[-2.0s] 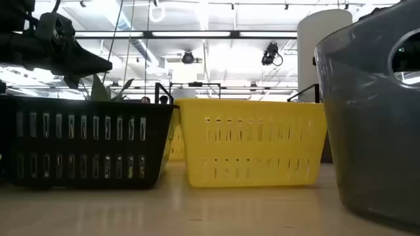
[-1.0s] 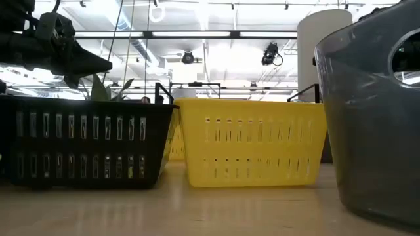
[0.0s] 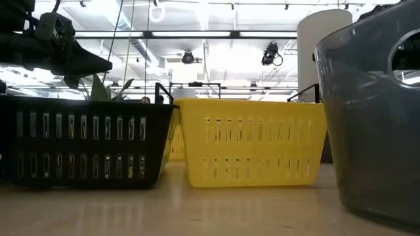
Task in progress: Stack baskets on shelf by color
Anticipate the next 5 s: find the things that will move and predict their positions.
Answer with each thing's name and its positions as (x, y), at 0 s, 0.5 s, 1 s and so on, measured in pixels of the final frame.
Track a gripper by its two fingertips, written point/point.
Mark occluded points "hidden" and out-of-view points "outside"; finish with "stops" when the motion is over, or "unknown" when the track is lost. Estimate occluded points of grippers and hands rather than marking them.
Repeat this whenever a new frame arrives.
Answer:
yellow slotted basket: (251, 142) (251, 142) (251, 142) (251, 142) (251, 142) (251, 142) (251, 142) (251, 142) (251, 142) (243, 142) (211, 141)
black slotted basket: (84, 142) (84, 142) (84, 142) (84, 142) (84, 142) (84, 142) (84, 142) (84, 142) (84, 142) (74, 142) (49, 143)
robot's right gripper: (311, 57)/(311, 58) (317, 20)/(317, 22) (293, 58)/(292, 59) (273, 61)/(273, 63) (268, 64)/(267, 68) (243, 88)/(243, 90) (223, 95)/(223, 97) (237, 101)/(236, 103) (237, 116)/(231, 114) (231, 130)/(226, 127) (232, 128)/(230, 127)

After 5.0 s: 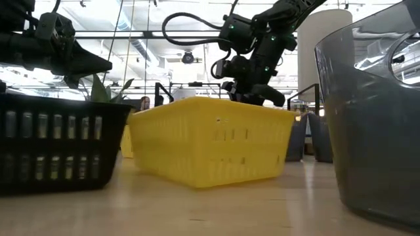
yellow slotted basket: (211, 141) (192, 140) stops
black slotted basket: (49, 143) (37, 144) stops
translucent gray bin: (253, 134) (243, 132) (240, 124) (232, 82) (253, 64) (299, 78) (345, 93) (373, 105) (375, 112) (376, 120) (377, 125)
robot's right gripper: (232, 128)/(230, 127) (231, 109)/(231, 109) (236, 102)/(236, 102) (247, 79)/(247, 79) (272, 66)/(272, 66) (336, 52)/(336, 52) (398, 43)/(398, 43) (413, 73)/(413, 73) (415, 87)/(416, 87) outside (381, 66)/(386, 72)

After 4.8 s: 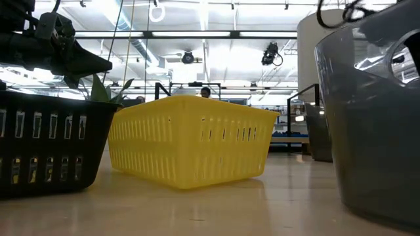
translucent gray bin: (400, 119) (400, 119) (400, 119) (399, 119) (392, 119) (380, 119) (366, 81) (358, 30) (360, 30) (374, 72) (375, 106)
robot's right gripper: outside (343, 68)/(344, 76) (320, 63)/(312, 75) (360, 50)/(342, 68) (370, 112)/(346, 118) (379, 132)/(374, 133) (380, 118)/(379, 118) (343, 43)/(343, 43) (353, 38)/(353, 38) (390, 72)/(391, 72) (400, 113)/(404, 113)

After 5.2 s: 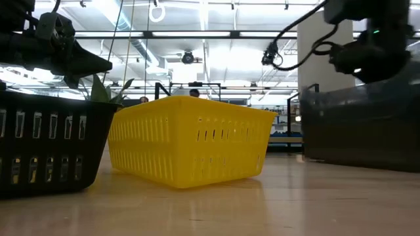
translucent gray bin: (372, 125) (340, 123) (333, 123) (333, 123) (333, 123) (333, 123) (334, 123) (335, 123) (337, 123) (340, 122) (345, 122)
translucent gray bin: (373, 135) (340, 133) (333, 132) (333, 132) (333, 132) (333, 132) (334, 132) (335, 132) (337, 132) (340, 132) (345, 132)
translucent gray bin: (371, 113) (339, 111) (333, 112) (333, 113) (333, 113) (333, 113) (333, 113) (335, 113) (336, 113) (339, 112) (344, 111)
robot's right gripper: (374, 114)/(382, 115) (319, 91)/(328, 95) (330, 62)/(335, 71) (356, 69)/(335, 78) (367, 56)/(344, 66) (385, 56)/(358, 67) (390, 71)/(355, 82) (404, 89)/(368, 96) outside/(396, 115) outside/(396, 129) outside/(401, 130)

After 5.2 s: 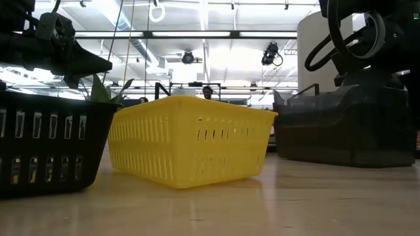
translucent gray bin: (347, 122) (360, 120) (360, 109) (343, 89) (322, 67) (303, 60) (298, 61) (290, 65) (286, 78) (283, 95) (282, 105)
translucent gray bin: (347, 132) (360, 131) (361, 120) (343, 98) (322, 75) (301, 68) (297, 69) (289, 73) (285, 85) (283, 100) (282, 110)
translucent gray bin: (346, 111) (359, 110) (359, 98) (343, 79) (324, 58) (304, 52) (299, 53) (292, 58) (287, 72) (284, 90) (282, 101)
robot's right gripper: outside/(403, 131) (409, 127)/(407, 127) (414, 117)/(412, 117) (374, 79)/(373, 79) (346, 56)/(345, 57) (321, 49)/(320, 49) (316, 51)/(315, 52) (306, 57)/(305, 57) (290, 69)/(290, 69) (294, 97)/(294, 97) (292, 106)/(292, 106)

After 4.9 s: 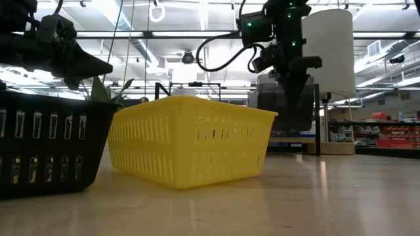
translucent gray bin: (282, 100) (283, 105) stops
robot's left gripper: (112, 72)/(112, 70) (112, 72)/(112, 70) (112, 72)/(112, 70) (112, 72)/(112, 70) (112, 72)/(112, 70) (112, 72)/(112, 70) (112, 71)/(112, 70) (112, 71)/(112, 70) (112, 72)/(112, 70) (113, 66)/(113, 64) (115, 48)/(115, 47)
robot's right gripper: (292, 106)/(292, 106) (293, 107)/(291, 106) (293, 106)/(290, 104) (278, 80)/(275, 79) (246, 60)/(248, 64) (190, 40)/(196, 44) (190, 31)/(196, 39) (193, 12)/(199, 23) (198, 16)/(202, 24) (232, 13)/(234, 23) (276, 13)/(274, 23)

